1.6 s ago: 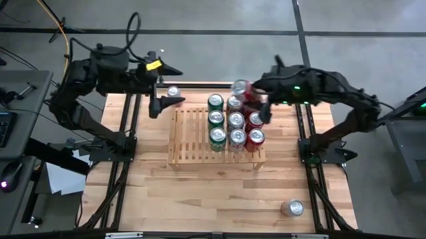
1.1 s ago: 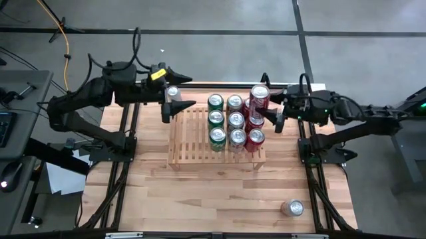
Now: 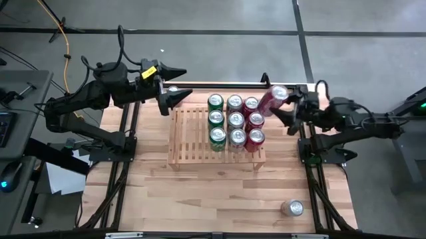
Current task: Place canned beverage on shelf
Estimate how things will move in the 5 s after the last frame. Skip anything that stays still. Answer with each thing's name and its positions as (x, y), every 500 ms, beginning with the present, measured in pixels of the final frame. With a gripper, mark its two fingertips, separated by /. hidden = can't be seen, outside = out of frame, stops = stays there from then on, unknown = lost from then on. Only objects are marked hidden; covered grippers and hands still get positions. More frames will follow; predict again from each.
red soda can: (272, 100) (266, 104) (260, 107) (258, 109) stops
robot's right gripper: (269, 108)/(272, 96) (264, 111)/(266, 100) (255, 114)/(259, 102) (257, 114)/(261, 103) (257, 117)/(261, 103) (257, 116)/(261, 102) stops

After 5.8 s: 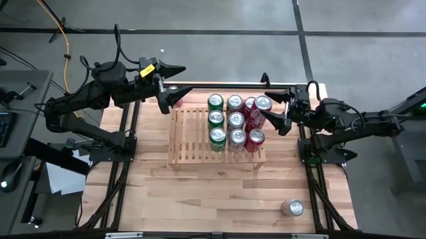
white and pink can: (175, 97) (175, 97) (175, 97) (175, 97) (175, 97) (175, 97) (175, 97) (175, 95) (177, 85) (176, 78) (180, 85)
robot's left gripper: (186, 68)/(192, 87) (186, 69)/(192, 87) (181, 68)/(187, 87) (174, 65)/(184, 84) (154, 64)/(171, 69) (164, 80)/(179, 84) (166, 92)/(181, 94) (167, 95)/(180, 97) (168, 80)/(178, 81) (166, 75)/(175, 80) (172, 78)/(178, 85)
robot's right gripper: (261, 110)/(264, 93) (269, 101)/(271, 84) (283, 87)/(284, 71) (276, 74)/(283, 61) (263, 64)/(277, 53) (261, 71)/(275, 63) (261, 74)/(275, 65) (261, 74)/(275, 65) (261, 74)/(275, 65) (261, 77)/(275, 68) (261, 78)/(276, 69)

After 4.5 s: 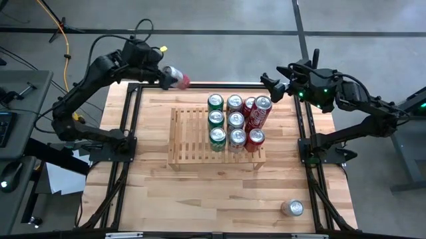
white and pink can: (176, 78) (180, 85) (177, 82) (188, 86) (197, 92) (202, 112) (205, 124) (208, 126) (212, 128) stops
robot's left gripper: (166, 75)/(175, 80) (172, 78)/(178, 85) (172, 74)/(170, 92) (178, 75)/(179, 91) (194, 91)/(189, 97) (193, 110)/(192, 116) (199, 123)/(197, 128) (200, 128)/(199, 132) (205, 126)/(203, 131) (205, 127)/(203, 133) (200, 118)/(199, 130)
robot's right gripper: (261, 77)/(275, 68) (261, 78)/(276, 69) (261, 78)/(276, 69) (262, 76)/(277, 68) (254, 87)/(258, 74) (232, 105)/(226, 89) (227, 120)/(217, 104) (227, 129)/(218, 113) (222, 138)/(213, 122) (221, 135)/(214, 123) (222, 134)/(215, 122)

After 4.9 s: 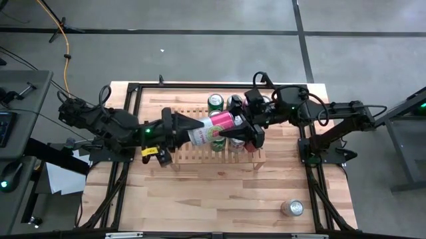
white and pink can: (211, 128) (217, 123) (203, 98) (197, 76) (196, 64) (181, 72) (178, 74) (176, 77) (172, 75) (164, 77) (169, 102)
robot's left gripper: (204, 122)/(202, 132) (166, 84)/(173, 108) (168, 88)/(169, 107) (173, 81)/(177, 107) (177, 66)/(176, 91) (180, 62)/(175, 86) (174, 57)/(169, 81) (177, 59)/(174, 83) (177, 60)/(176, 80) (162, 52)/(167, 70) (176, 95)/(178, 111)
robot's right gripper: (221, 134)/(214, 122) (227, 127)/(218, 112) (206, 111)/(203, 90) (211, 73)/(214, 50) (208, 74)/(210, 50) (190, 82)/(191, 60) (183, 89)/(185, 68) (184, 87)/(186, 65) (183, 91)/(185, 66) (199, 78)/(206, 47) (235, 68)/(246, 41)

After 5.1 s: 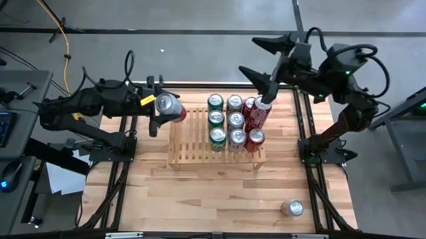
white and pink can: (171, 108) (165, 113) (174, 116) (182, 119) (189, 120) (194, 117) (196, 116) stops
robot's left gripper: (179, 96)/(181, 112) (174, 102)/(175, 117) (169, 108)/(170, 122) (185, 114)/(186, 126) (199, 112)/(200, 124) (203, 110)/(203, 123) stops
robot's right gripper: (240, 67)/(251, 41) (243, 63)/(257, 40) (246, 56)/(264, 36) (246, 65)/(263, 45) (255, 68)/(271, 48) stops

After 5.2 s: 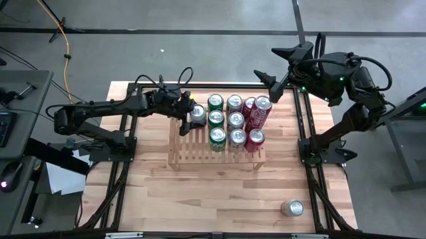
robot's left gripper: (203, 110)/(203, 126) (201, 107)/(200, 125) (184, 94)/(183, 114) (177, 95)/(176, 110) (178, 96)/(176, 109) (178, 97)/(176, 109) (178, 97)/(176, 109) (178, 97)/(176, 109) (178, 97)/(176, 109) (178, 97)/(176, 109) (177, 93)/(173, 106)
robot's right gripper: (255, 71)/(271, 51) (255, 71)/(270, 51) (255, 71)/(270, 51) (258, 81)/(268, 60) (276, 152)/(273, 136) (293, 195)/(302, 177) (302, 219)/(309, 202) (298, 216)/(305, 198) (291, 214)/(299, 196) (293, 215)/(301, 200) (291, 215)/(296, 203)

